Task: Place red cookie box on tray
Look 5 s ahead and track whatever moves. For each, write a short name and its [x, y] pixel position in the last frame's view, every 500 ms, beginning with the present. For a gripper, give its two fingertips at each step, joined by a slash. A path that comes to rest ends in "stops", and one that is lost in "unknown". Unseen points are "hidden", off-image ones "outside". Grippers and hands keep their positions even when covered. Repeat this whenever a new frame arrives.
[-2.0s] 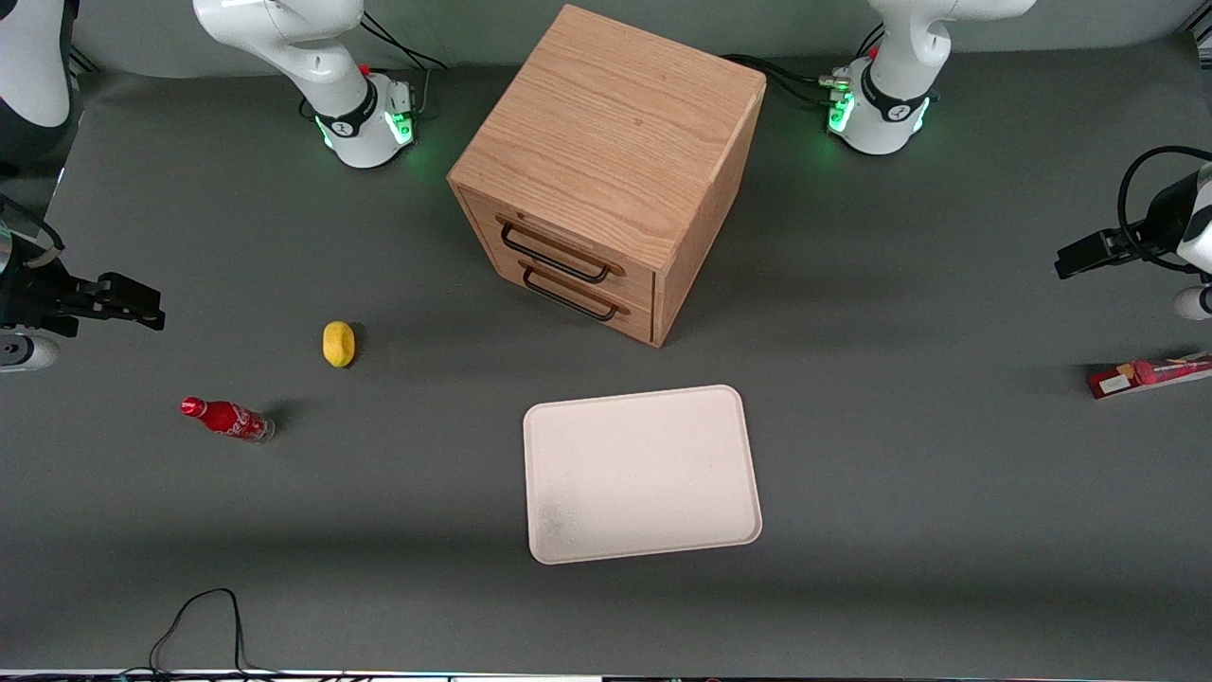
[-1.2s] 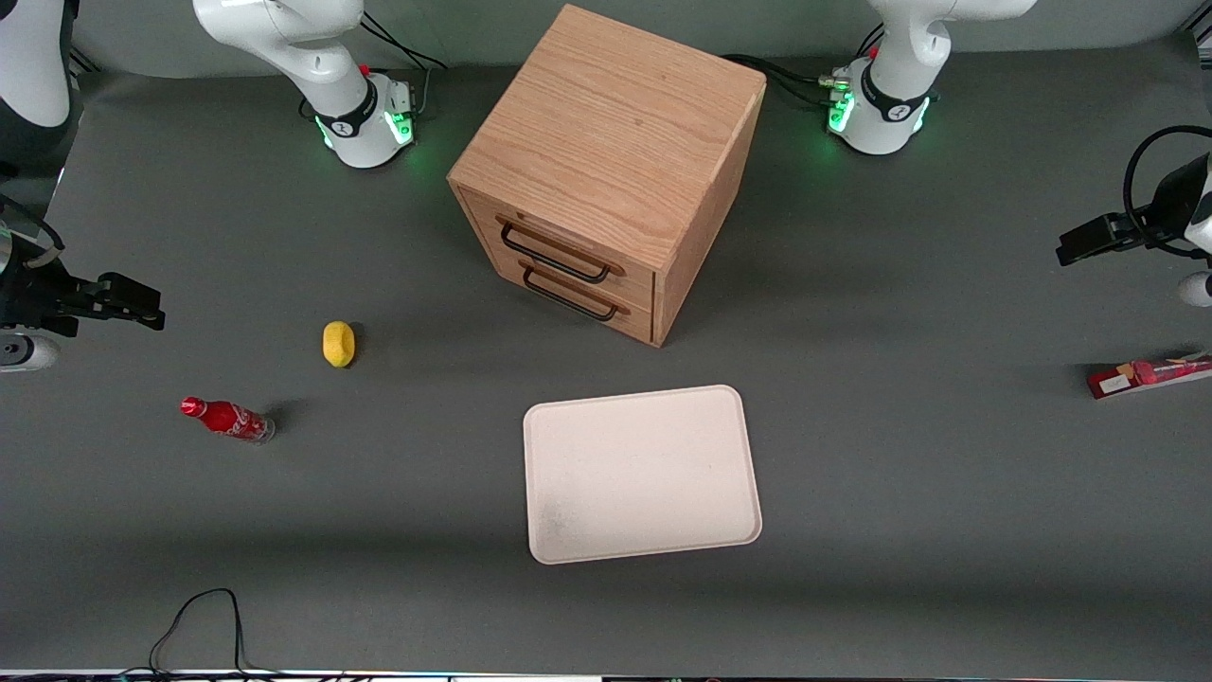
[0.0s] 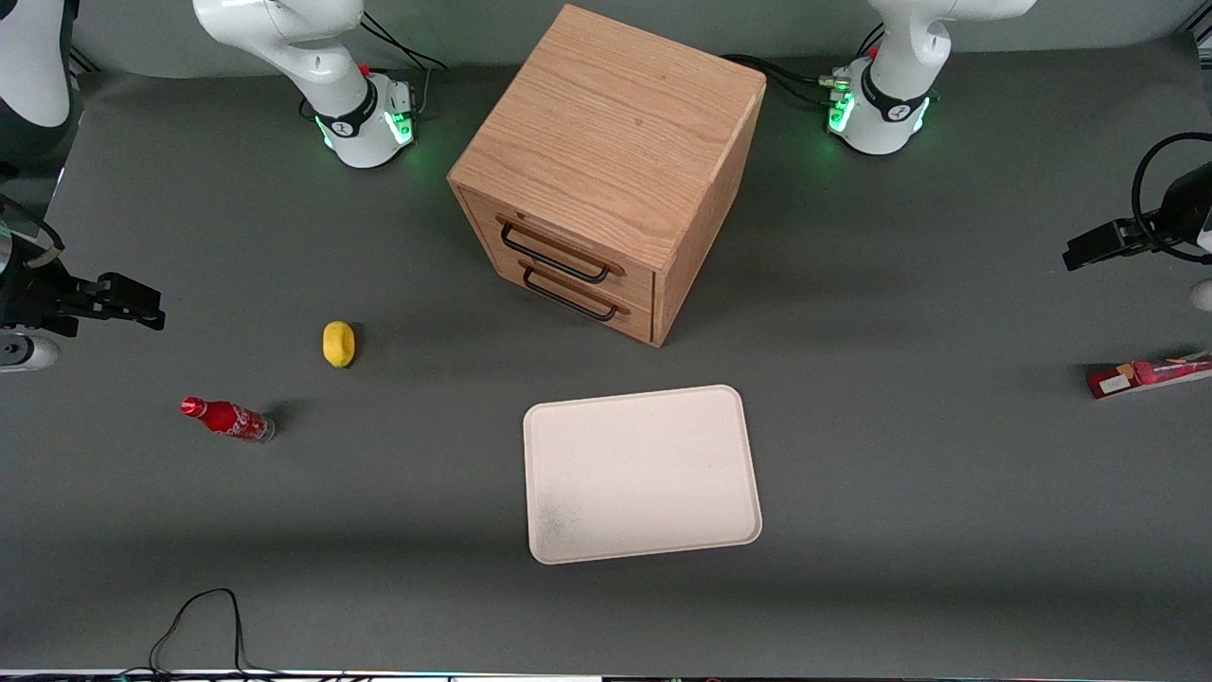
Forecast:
gripper: [1068, 263]/[1145, 246] [1087, 258]/[1165, 242] outside outside outside outside outside [1193, 334]/outside [1177, 338]/[1197, 387] [1176, 360]/[1183, 378] [1179, 369]/[1180, 371]

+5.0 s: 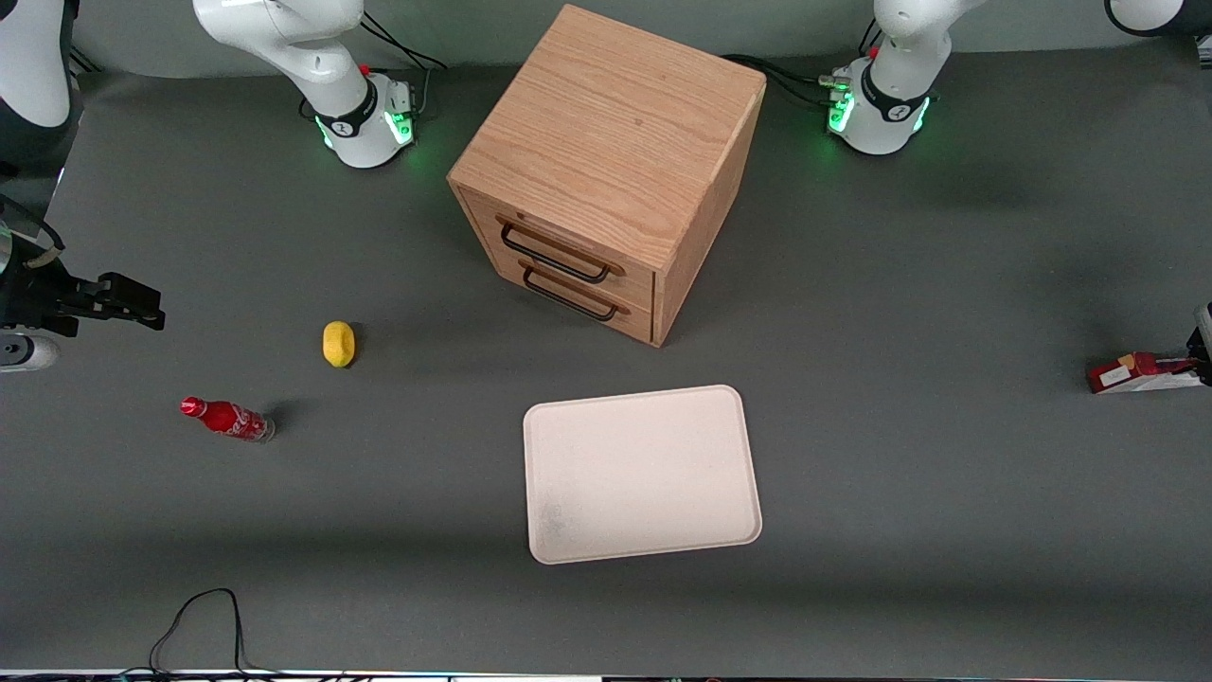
red cookie box: [1159, 371] [1195, 373] [1208, 384] [1147, 373] [991, 382] [809, 417] [739, 441] [718, 455] stops
gripper: [1180, 369]/[1180, 371] outside outside [1175, 370]/[1178, 371] [993, 381]/[996, 381] [785, 425]/[787, 425] [727, 453]/[729, 452] [720, 456]/[722, 456] [717, 462]/[721, 461] [699, 466]/[743, 460] [746, 453]/[803, 447]

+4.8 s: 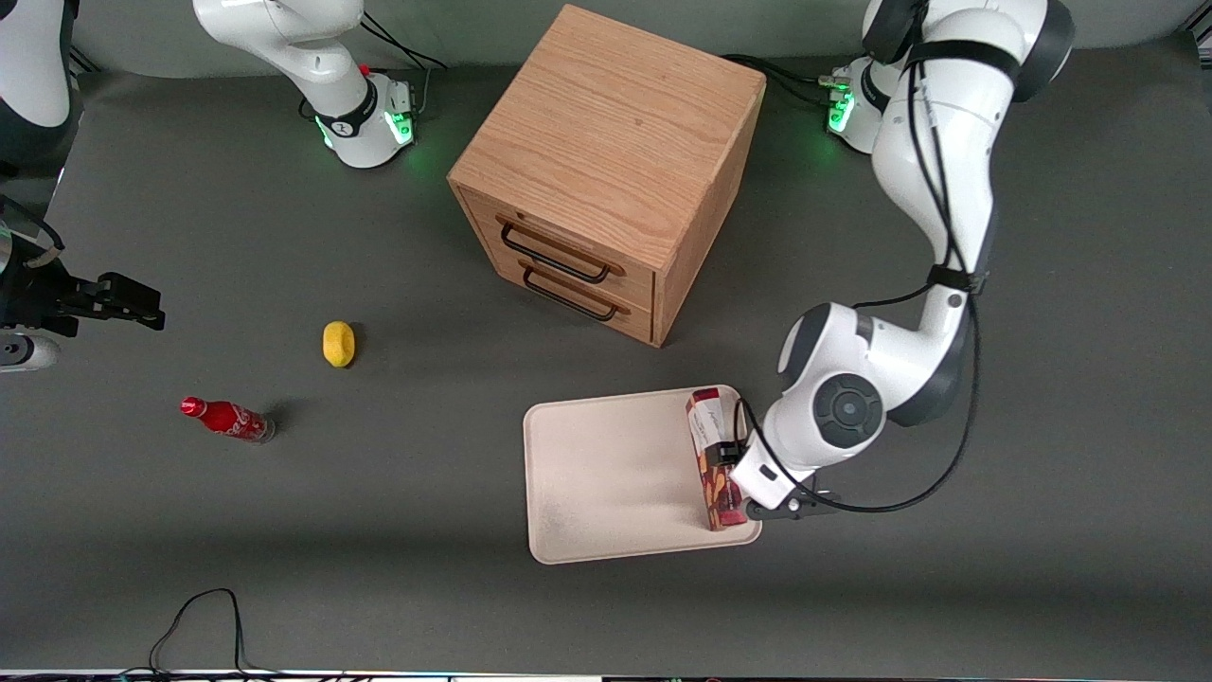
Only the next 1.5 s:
gripper: [719, 460]/[774, 455] [825, 427]/[887, 419] [960, 339]/[1033, 328] [1041, 278]/[1118, 260]

